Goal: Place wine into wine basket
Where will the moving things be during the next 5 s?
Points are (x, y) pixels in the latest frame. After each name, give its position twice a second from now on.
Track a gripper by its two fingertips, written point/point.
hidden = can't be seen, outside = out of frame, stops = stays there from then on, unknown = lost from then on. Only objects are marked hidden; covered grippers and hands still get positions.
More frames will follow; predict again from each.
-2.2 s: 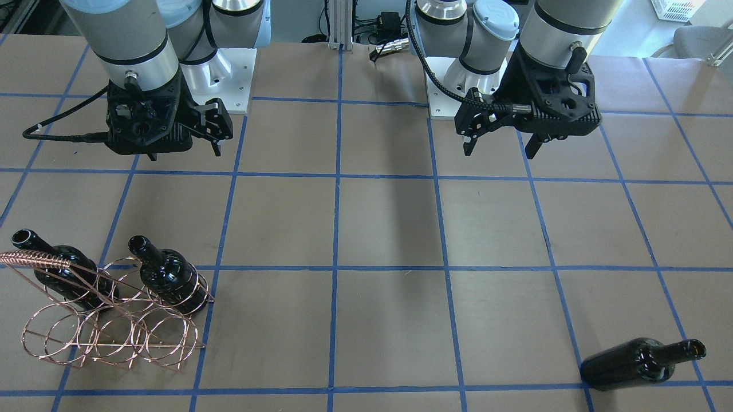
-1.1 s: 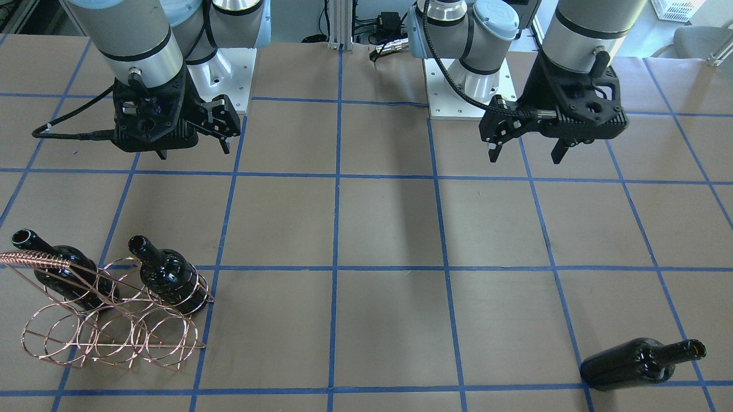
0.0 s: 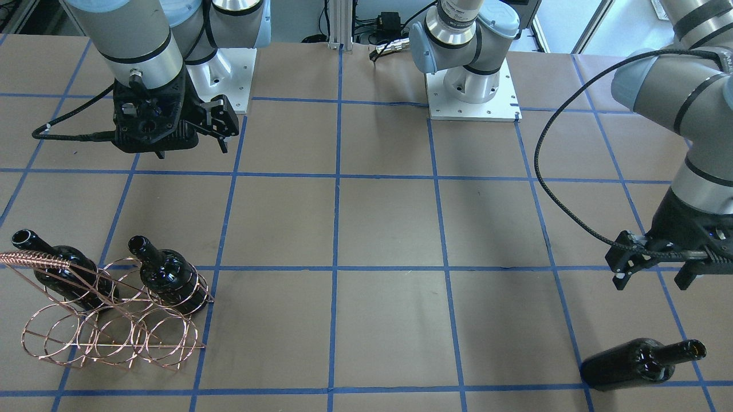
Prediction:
dark wine bottle: (636, 363) (636, 363) (636, 363) (636, 363) (636, 363) (636, 363) (637, 363) (612, 350) (557, 325) (460, 280) (396, 253)
robot's left gripper: (676, 285)/(619, 286) (693, 308)/(641, 310) (705, 333)/(651, 333) (705, 343)/(654, 341) (712, 355)/(663, 352) (711, 359)/(664, 355) (700, 359)/(671, 357) (692, 356)/(671, 355) (607, 314)/(587, 314) (485, 253)/(467, 254) (417, 228)/(398, 231)
robot's right gripper: (224, 152)/(167, 157) (225, 154)/(168, 160) (226, 156)/(170, 161) (227, 161)/(171, 166) (223, 167)/(167, 171) stops

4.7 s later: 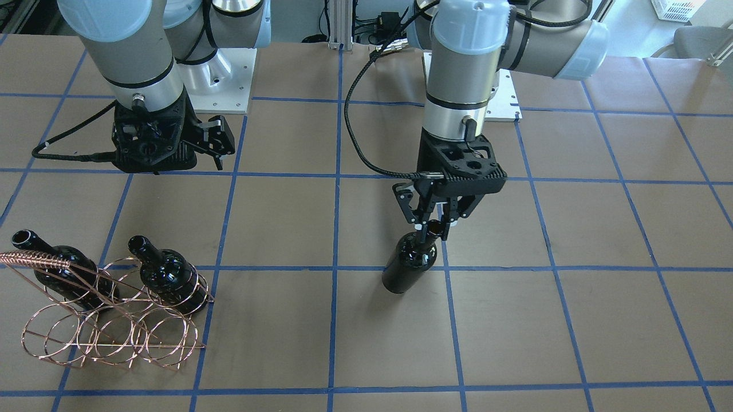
dark wine bottle: (412, 259) (381, 248) (359, 241) stops
robot's left gripper: (445, 240)/(426, 242) (392, 218)/(374, 221) (376, 215)/(358, 218) (375, 211)/(357, 215) (376, 214)/(358, 217) (377, 216)/(359, 219) (391, 211)/(352, 220) (403, 204)/(356, 212) (488, 184)/(438, 187) (550, 153)/(499, 147) (557, 149)/(502, 141)
robot's right gripper: (219, 168)/(162, 172) (220, 169)/(162, 172) (221, 172)/(163, 176) (219, 182)/(160, 186) (218, 184)/(158, 188) (216, 188)/(157, 190) (216, 188)/(157, 191) (215, 188)/(155, 191) (242, 185)/(182, 185) (320, 185)/(263, 184) (372, 187)/(319, 186)

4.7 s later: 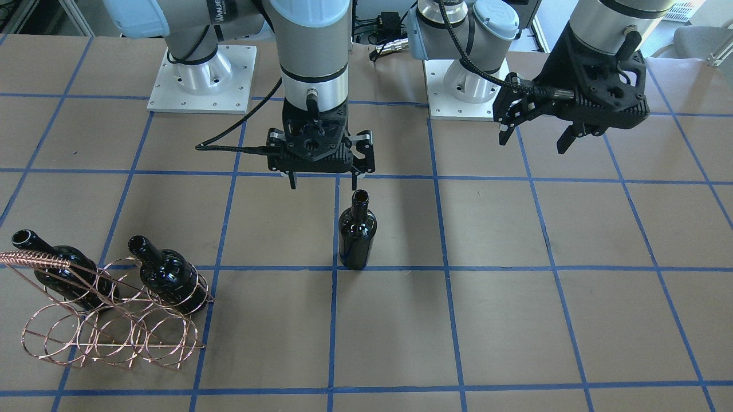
dark wine bottle: (357, 236) (357, 236) (357, 236) (357, 236) (357, 236) (337, 231) (311, 226) (286, 221) (219, 185) (162, 182) (118, 204)
robot's left gripper: (555, 150)/(503, 143) (562, 141)/(503, 133) (576, 129)/(516, 124) (560, 134)/(504, 127) (555, 137)/(499, 131) (554, 136)/(499, 129) (554, 132)/(499, 125) (544, 146)/(489, 145) (511, 156)/(456, 153) (506, 156)/(451, 151) (505, 155)/(450, 150)
robot's right gripper: (352, 188)/(298, 187) (382, 193)/(330, 192) (384, 208)/(336, 208) (379, 211)/(341, 211) (373, 213)/(348, 212) (370, 211)/(353, 211) (360, 209)/(342, 209) (306, 197)/(286, 198) (224, 152)/(203, 153) (131, 129)/(106, 131) (77, 144)/(50, 148)

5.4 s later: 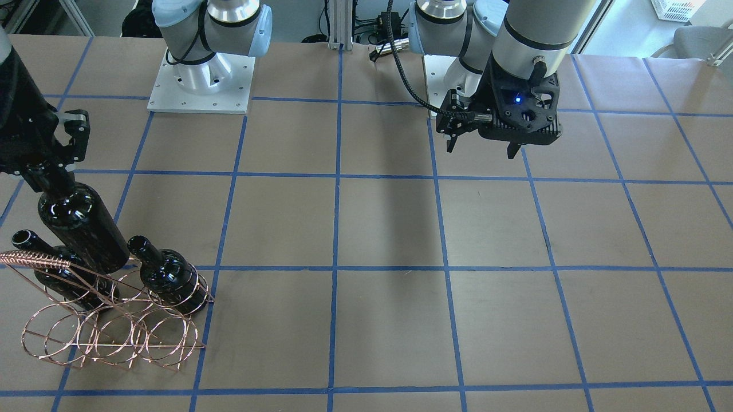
dark wine bottle: (80, 223) (85, 244) (90, 258) (94, 260) (96, 262) (98, 264) (101, 266) (104, 268) (108, 271) (112, 273) (114, 274)
robot's right gripper: (70, 182)/(42, 187) (71, 216)/(44, 222) (77, 226)/(50, 232) (82, 230)/(56, 237) (86, 235)/(60, 242) (89, 238)/(64, 246) (93, 241)/(69, 248) (98, 243)/(75, 251) (101, 248)/(78, 256) (107, 252)/(85, 261) (109, 253)/(86, 261)

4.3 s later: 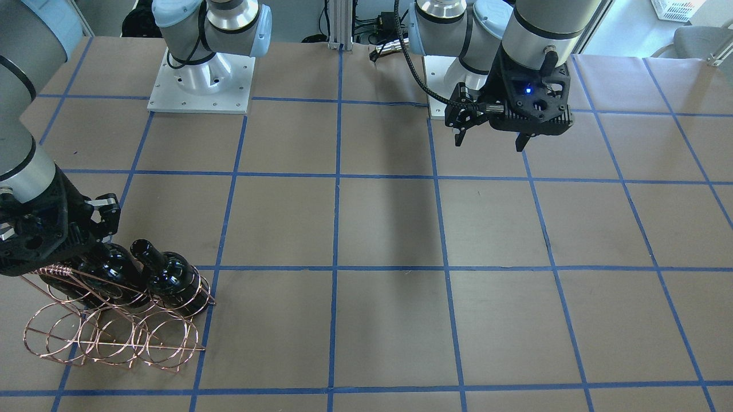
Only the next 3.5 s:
robot's right gripper: (104, 251)/(82, 260) (109, 253)/(87, 262) (109, 252)/(87, 260) (116, 249)/(94, 257) (119, 234)/(76, 249) (125, 200)/(56, 216) (157, 156)/(90, 155) (228, 138)/(167, 136)

